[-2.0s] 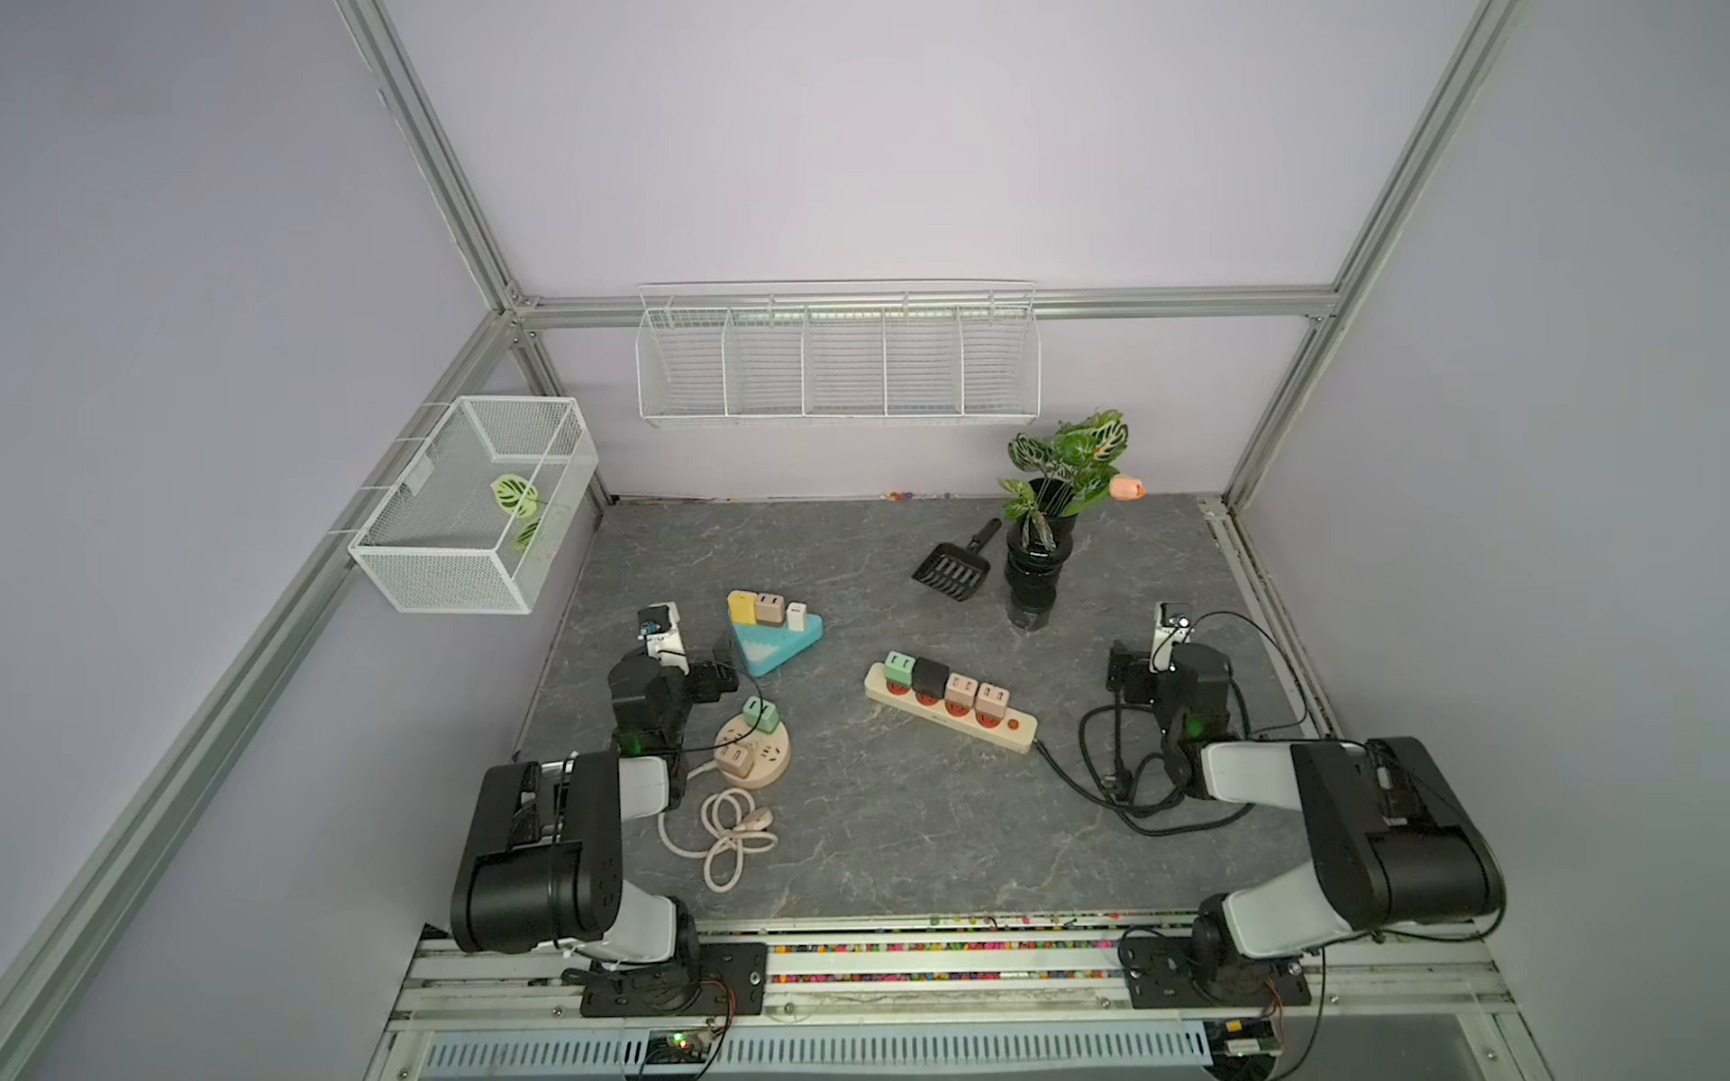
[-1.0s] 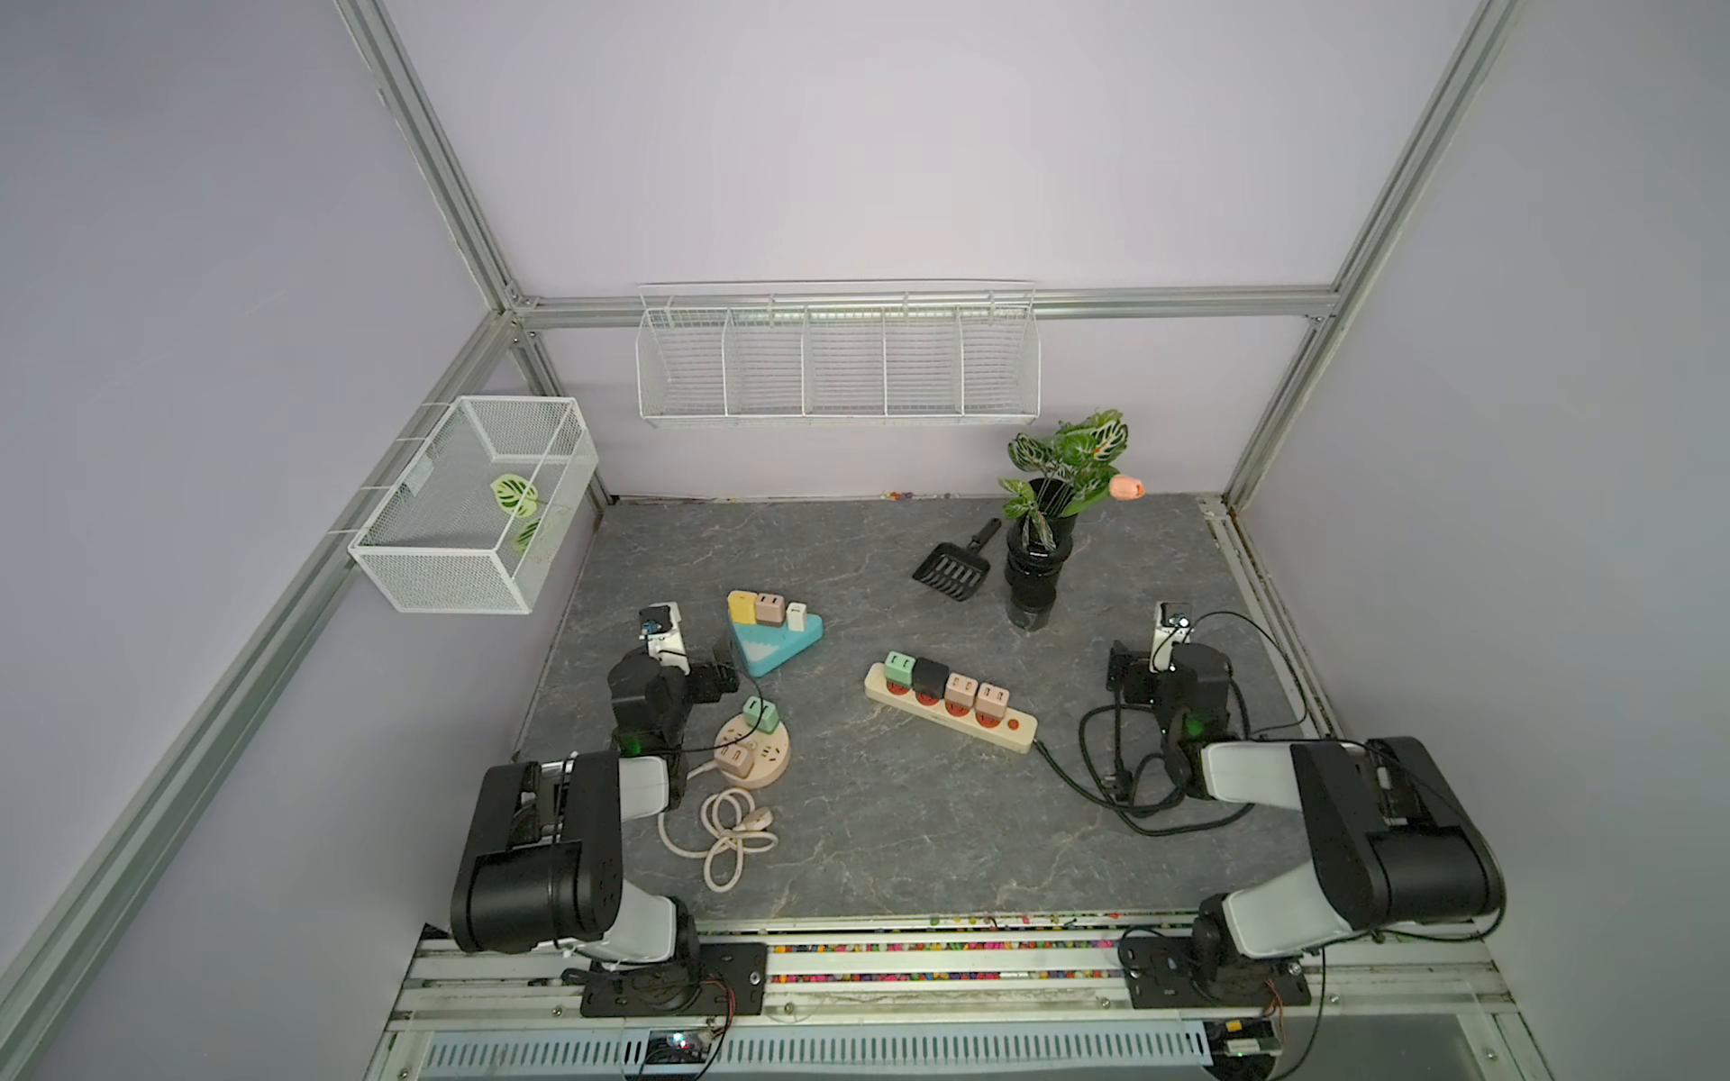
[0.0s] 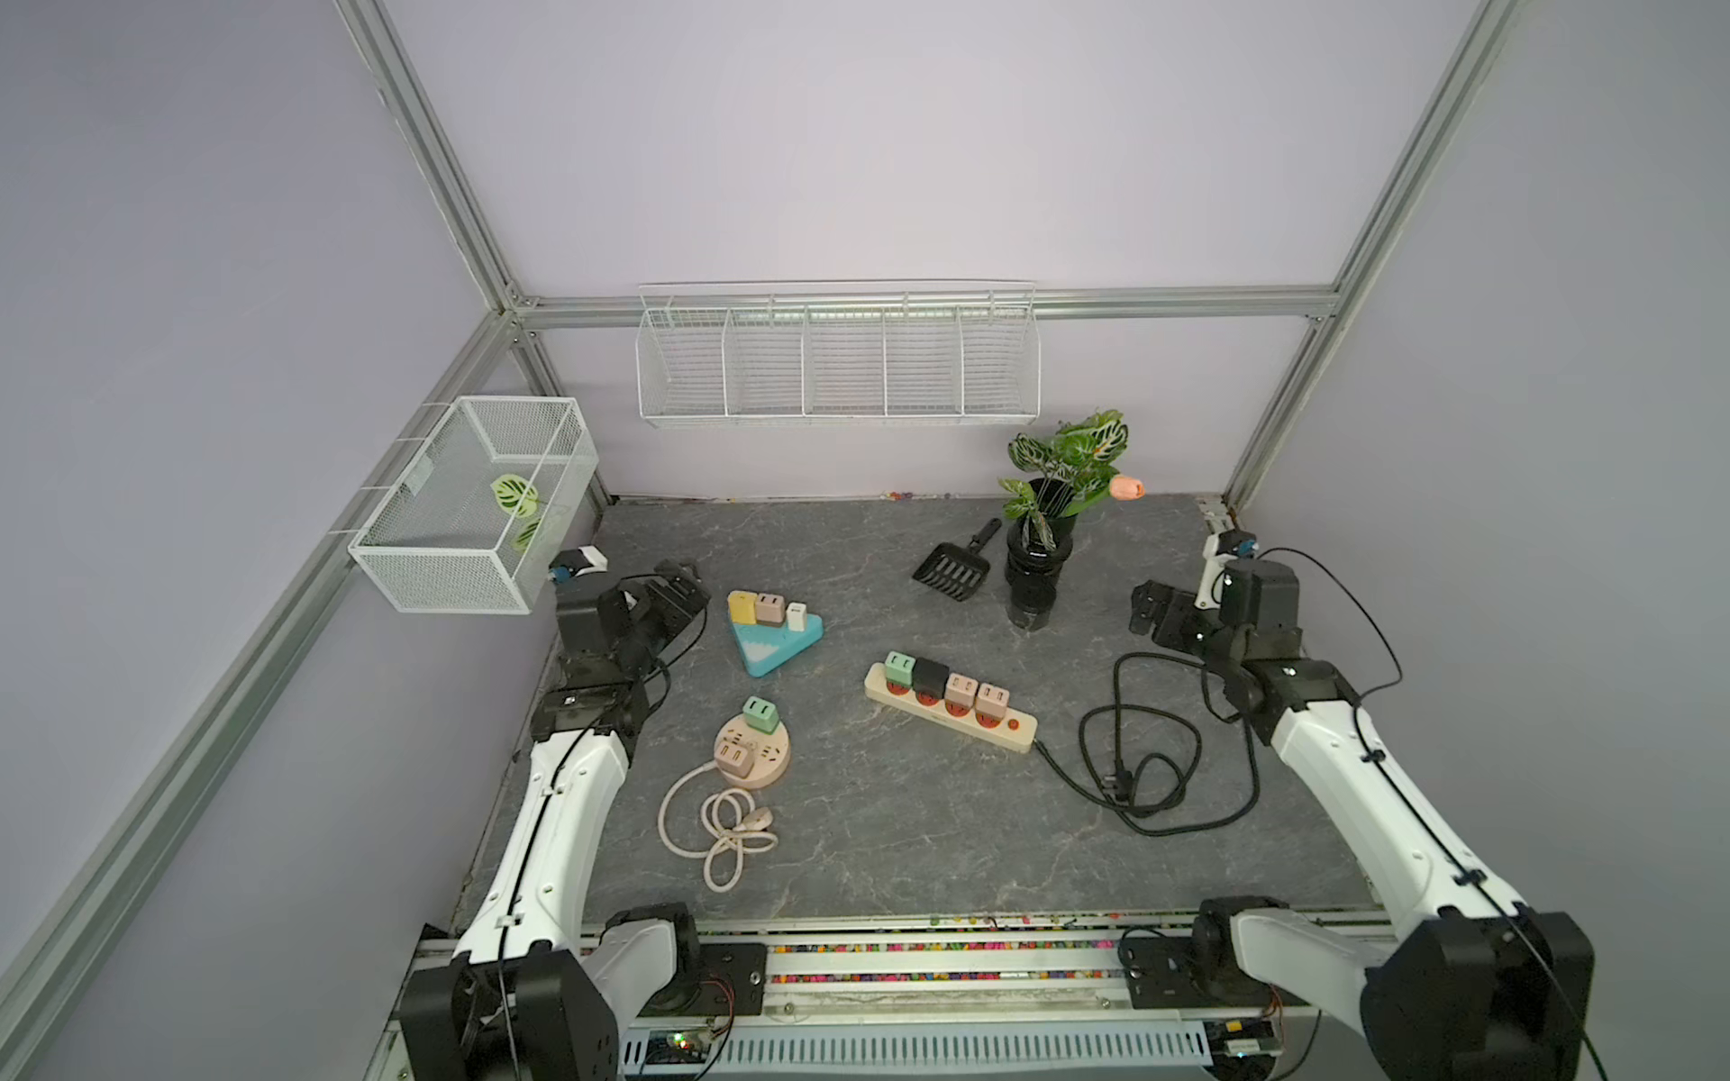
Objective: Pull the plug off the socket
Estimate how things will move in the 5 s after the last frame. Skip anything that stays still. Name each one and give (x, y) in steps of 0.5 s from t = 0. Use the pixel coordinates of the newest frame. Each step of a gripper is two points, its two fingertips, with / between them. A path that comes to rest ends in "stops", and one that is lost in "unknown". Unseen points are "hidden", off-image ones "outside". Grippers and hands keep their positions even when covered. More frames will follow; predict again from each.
pink plug: (992, 700) (992, 700) (992, 700) hidden hidden hidden hidden hidden hidden (968, 728) (973, 740)
robot's left gripper: (649, 608)/(692, 562) (805, 639)/(846, 620) (856, 656)/(888, 647) (858, 653)/(883, 643) (854, 664)/(877, 650) (869, 627)/(886, 617) (868, 654)/(897, 637) (875, 687)/(893, 672) (855, 669)/(871, 651) (882, 669)/(887, 655) (885, 675)/(890, 665)
robot's right gripper: (1135, 592)/(1202, 610) (1015, 683)/(1059, 665) (980, 704)/(1009, 680) (980, 719)/(999, 699) (961, 729)/(983, 710) (960, 732)/(973, 718) (963, 728)/(977, 714) (956, 724)/(971, 711) (957, 724)/(971, 712) (954, 733)/(968, 721) (952, 743)/(972, 726)

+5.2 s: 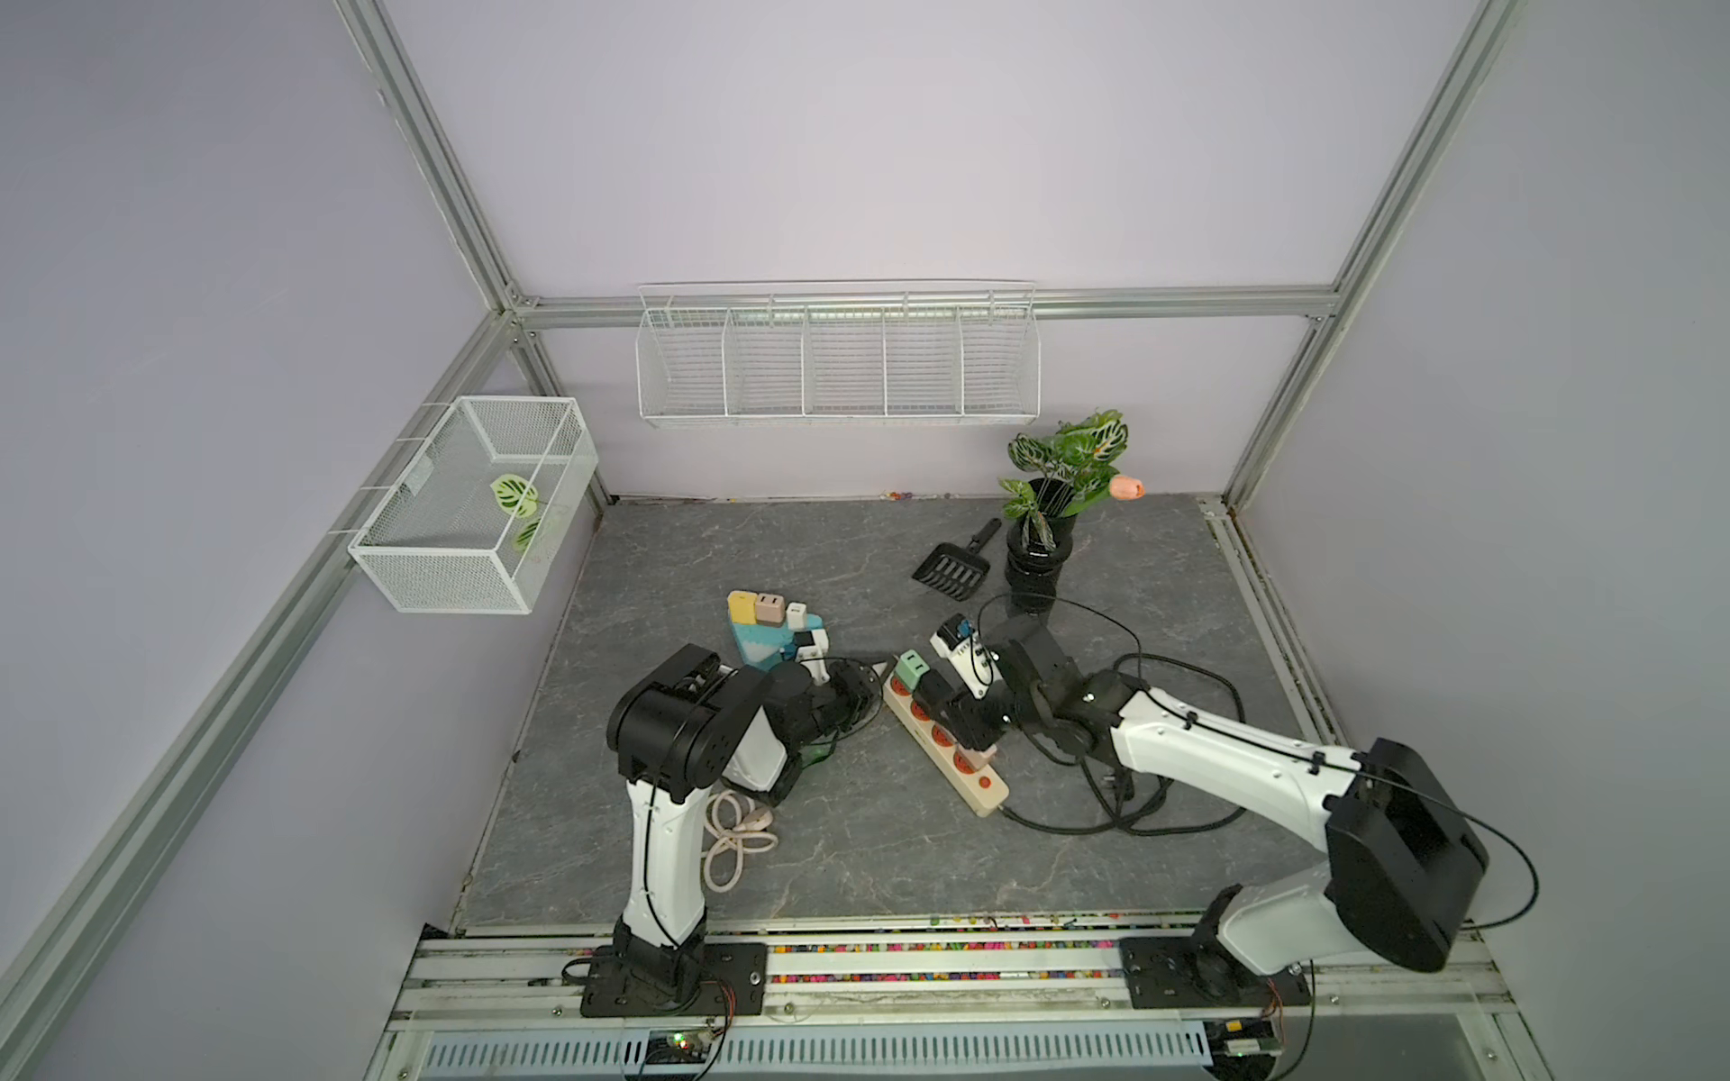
green plug: (911, 668) (913, 669) (914, 672) (915, 673) (919, 670) (929, 660) (941, 656) (945, 651) (951, 650) (975, 645) (1000, 644)
robot's right gripper: (933, 716)/(960, 695) (898, 674)/(923, 657) (899, 676)/(921, 662) (898, 676)/(918, 663) (904, 678)/(919, 670) (916, 668)/(930, 660) (925, 663)/(940, 656) (924, 669)/(939, 659) (932, 660)/(946, 654) (910, 612)/(926, 602) (993, 641)/(1010, 634)

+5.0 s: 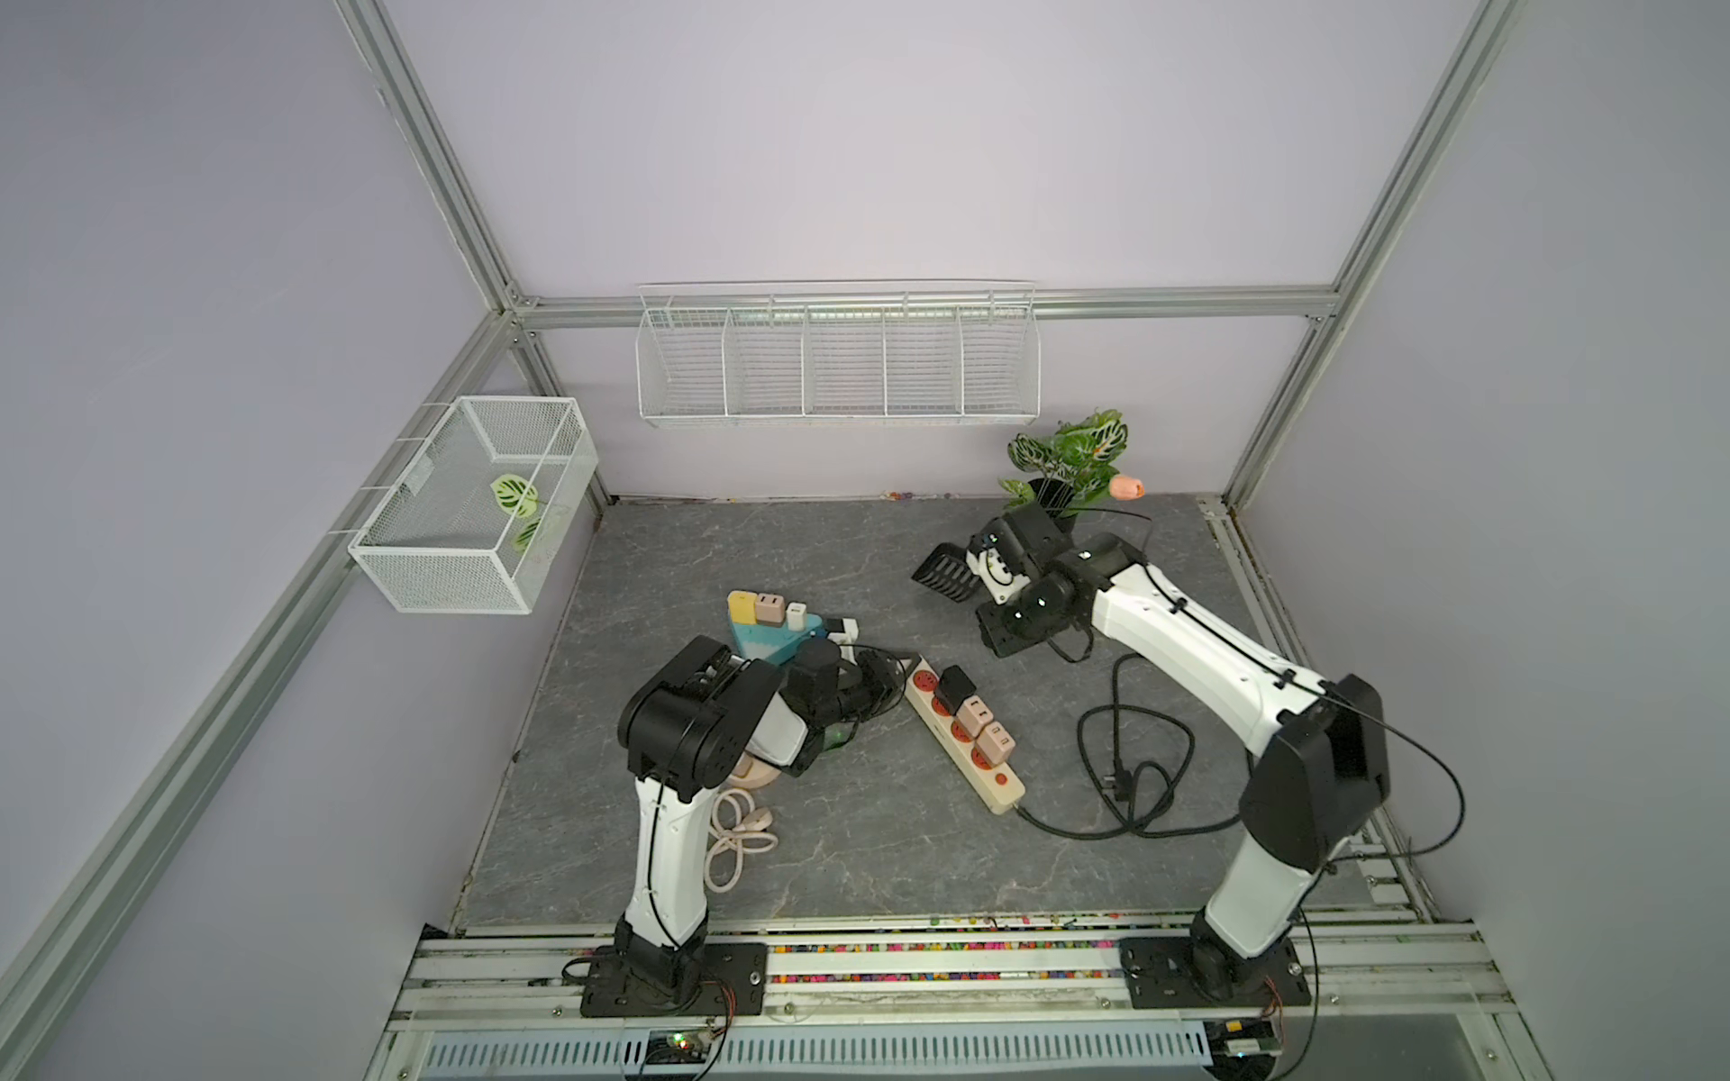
green plug: (998, 640) (1029, 685) (1035, 702) (1034, 716) stops
black plug: (957, 686) (959, 694) (962, 697) (963, 698) (965, 700) (968, 703) (973, 698) (978, 693) (984, 691) stops
robot's left gripper: (912, 673)/(919, 664) (916, 678)/(924, 668) (920, 680)/(928, 670) (920, 678)/(929, 669) (923, 679)/(932, 669) (925, 677)/(934, 668) (929, 675)/(938, 666) (934, 668)/(945, 660) (939, 663)/(950, 657) stops
robot's right gripper: (986, 639)/(1004, 632) (1027, 687)/(1045, 685) (1025, 680)/(1046, 680) (1034, 675)/(1065, 676) (970, 677)/(1001, 667) (947, 709)/(977, 698) (953, 706)/(969, 699) (965, 698)/(980, 695) (971, 695)/(987, 690) stops

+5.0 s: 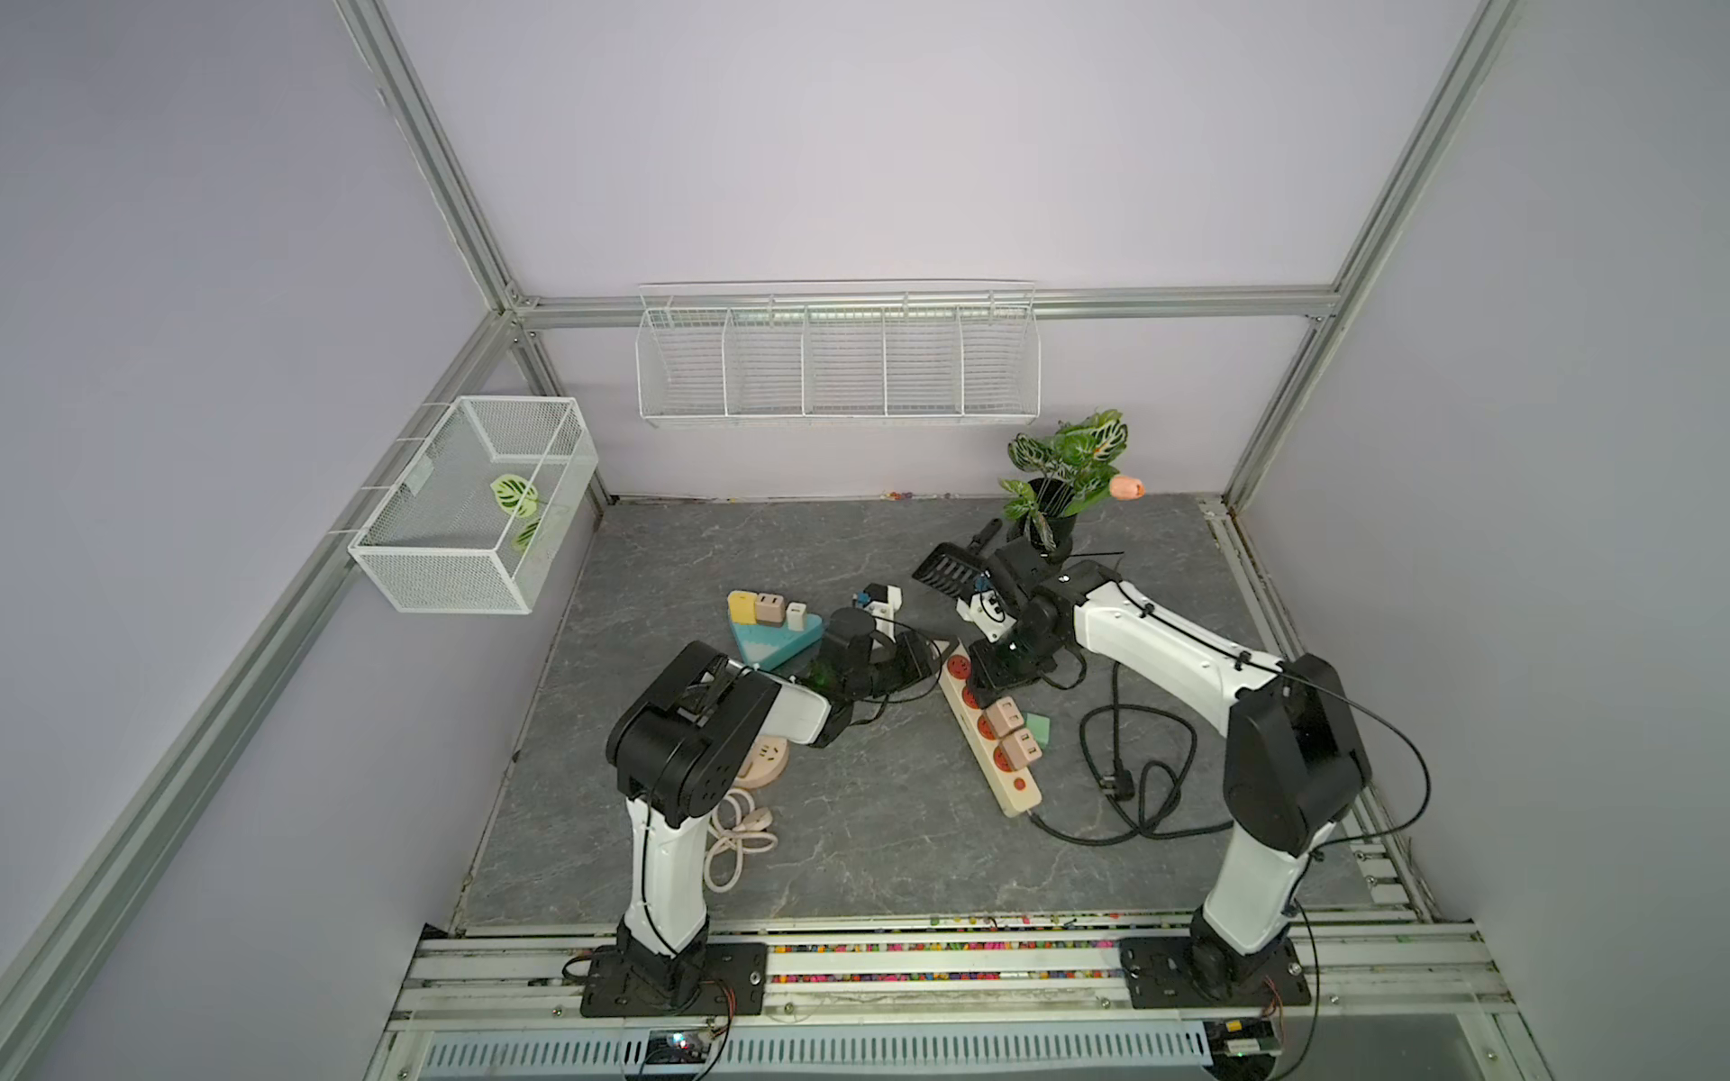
cream power strip with red sockets: (989, 732) (980, 738) (976, 740) (970, 751) (964, 759) (962, 759) (962, 760) (959, 762) (953, 758) stops
black plug: (992, 681) (976, 670) (988, 646) (1011, 653) (1025, 669) (1030, 676) hidden hidden hidden hidden hidden
pink plug: (1006, 716) (994, 718) (989, 719) (985, 728) (981, 735) (981, 735) (980, 736) (978, 738) stops
pink plug: (1022, 749) (1010, 749) (1006, 749) (1001, 759) (996, 768) (995, 768) (994, 769) (991, 773) stops
robot's left gripper: (943, 655)/(954, 649) (940, 654)/(951, 648) (927, 672)/(939, 664) (927, 677)/(939, 669) (924, 682)/(936, 675) (923, 683)/(936, 675) (922, 683)/(935, 675) (920, 685)/(933, 677) (904, 714)/(927, 700) (929, 728)/(944, 715) (932, 726)/(942, 716)
robot's right gripper: (973, 689)/(990, 683) (973, 685)/(989, 680) (980, 628)/(998, 623) (1010, 664)/(1028, 663) (1016, 656)/(1044, 661) (1016, 654)/(1055, 655) (964, 715)/(998, 706) (965, 739)/(975, 736) (954, 740)/(970, 734) stops

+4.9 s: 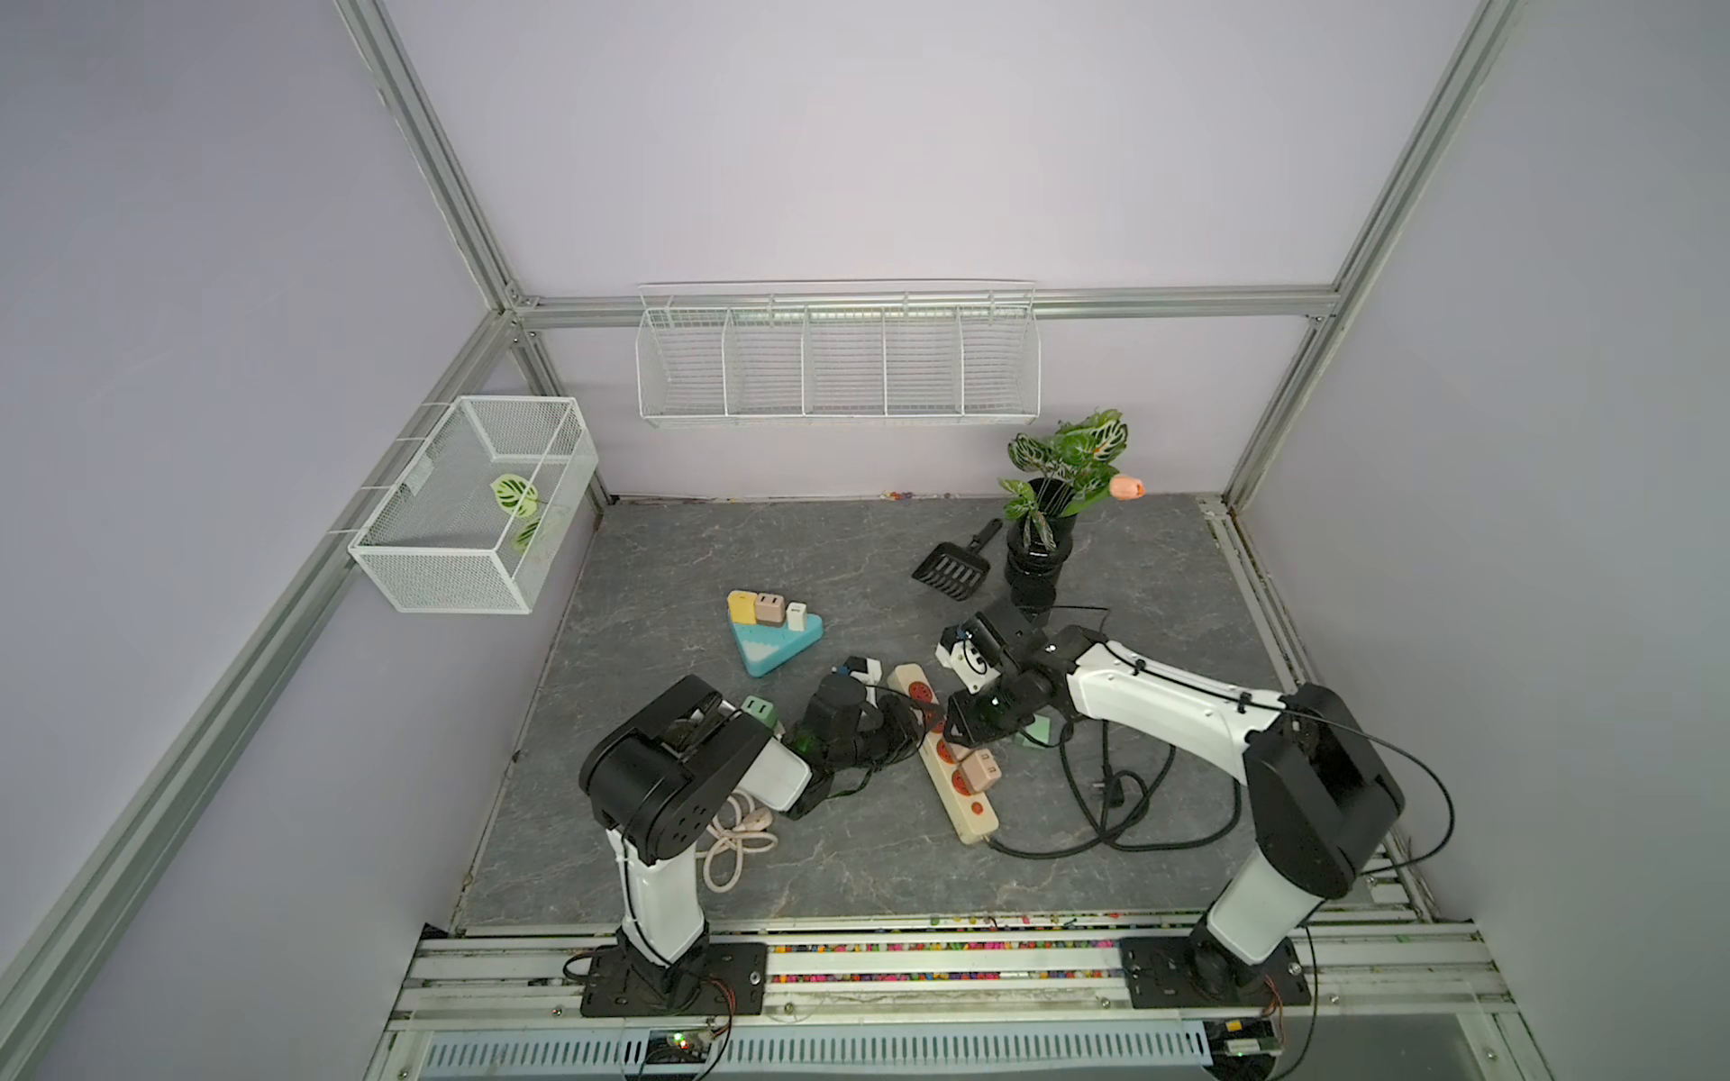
pink plug: (965, 735) (962, 735) (973, 722) (981, 702) (992, 686) (984, 684) (973, 676) (995, 697) hidden hidden hidden
robot's right gripper: (947, 738)/(963, 732) (944, 741)/(960, 735) (959, 723)/(974, 720) (956, 725)/(972, 718) (976, 676)/(993, 671) (964, 676)/(981, 674) (955, 670)/(974, 669) (969, 661)/(1002, 657) (957, 760)/(991, 749) (947, 783)/(973, 776) (952, 781)/(968, 777)

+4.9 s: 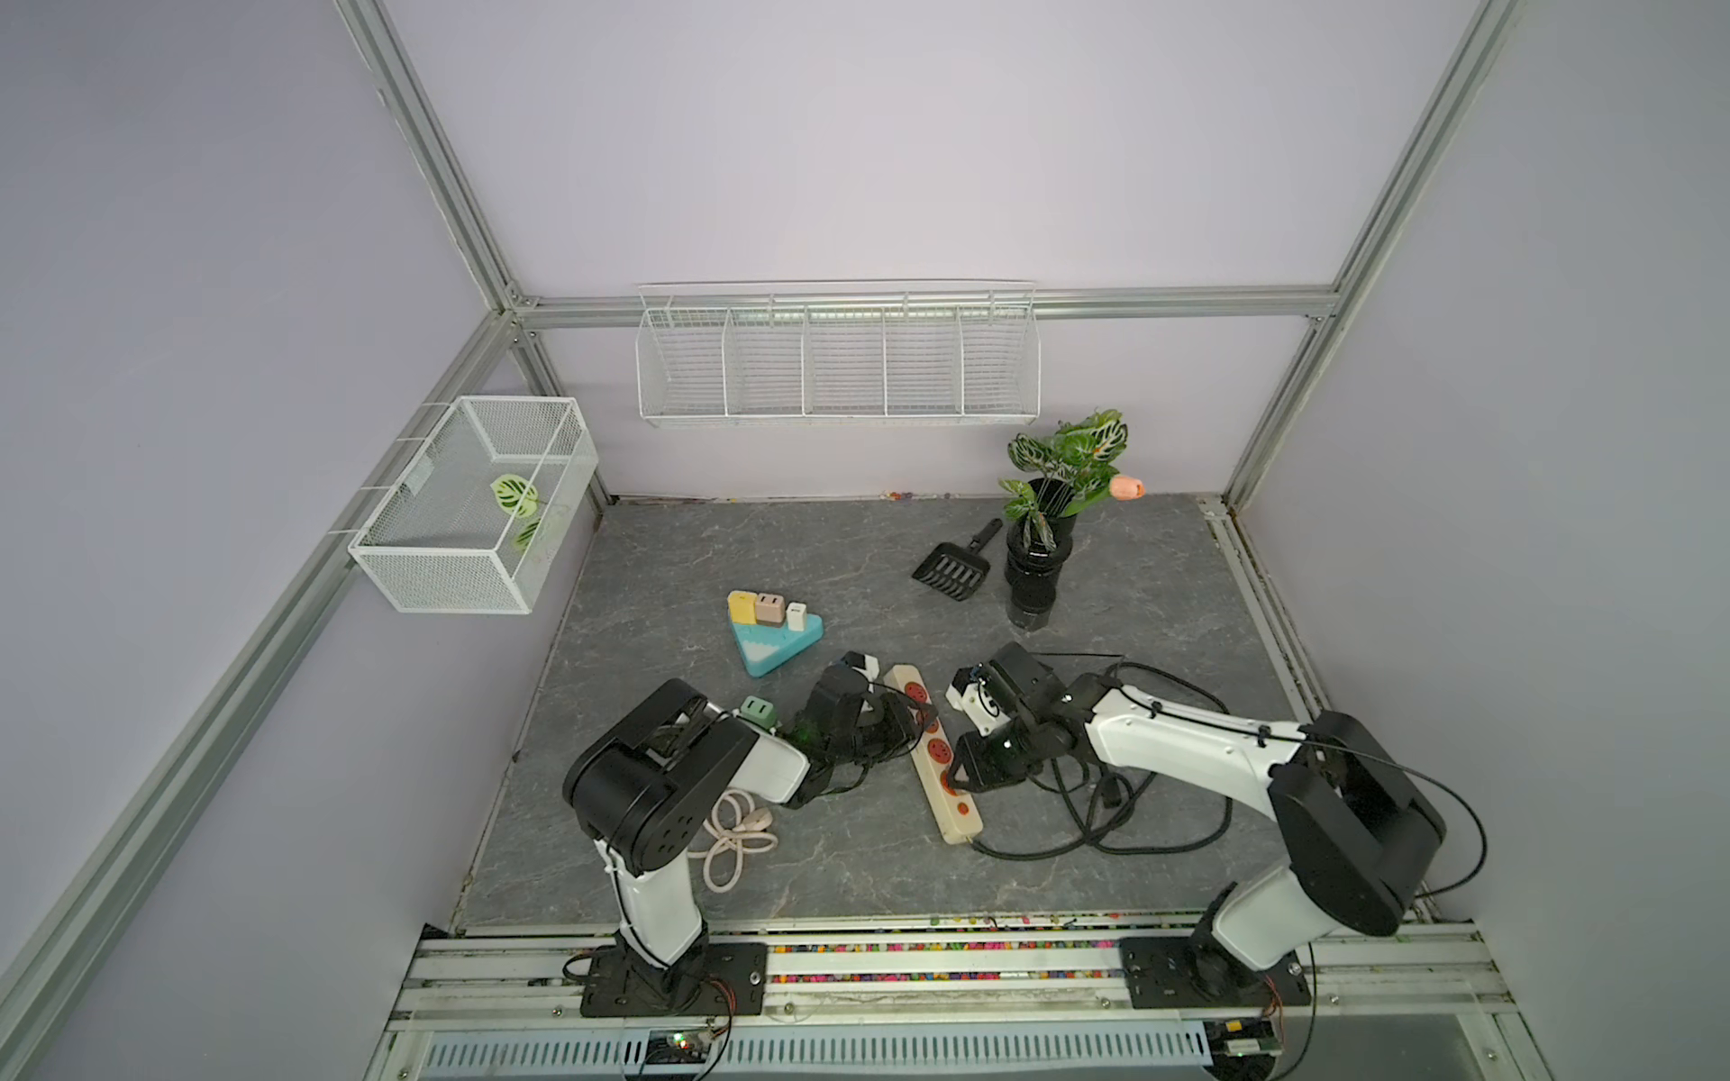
pink plug: (968, 770) (976, 765) (995, 755) (1008, 722) (1022, 711) (1033, 705) (1081, 683) (1076, 673) (1075, 673) (1078, 678) hidden
robot's left gripper: (921, 726)/(933, 717) (926, 723)/(939, 713) (939, 722)/(951, 713) (939, 722)/(952, 713) (940, 717)/(956, 708) (914, 708)/(948, 698) (861, 679)/(921, 666) (829, 680)/(894, 670) (762, 703)/(829, 681) (717, 726)/(762, 700) (712, 766)/(747, 737)
robot's right gripper: (951, 782)/(967, 778) (958, 778)/(975, 773) (978, 749)/(995, 745) (992, 721)/(1009, 717) (1007, 706)/(1025, 703) (1021, 696)/(1039, 694) (1078, 666)/(1097, 670) (1060, 658)/(1078, 665) (1070, 651)/(1108, 665) (1041, 650)/(1098, 657) (1008, 675)/(1063, 675)

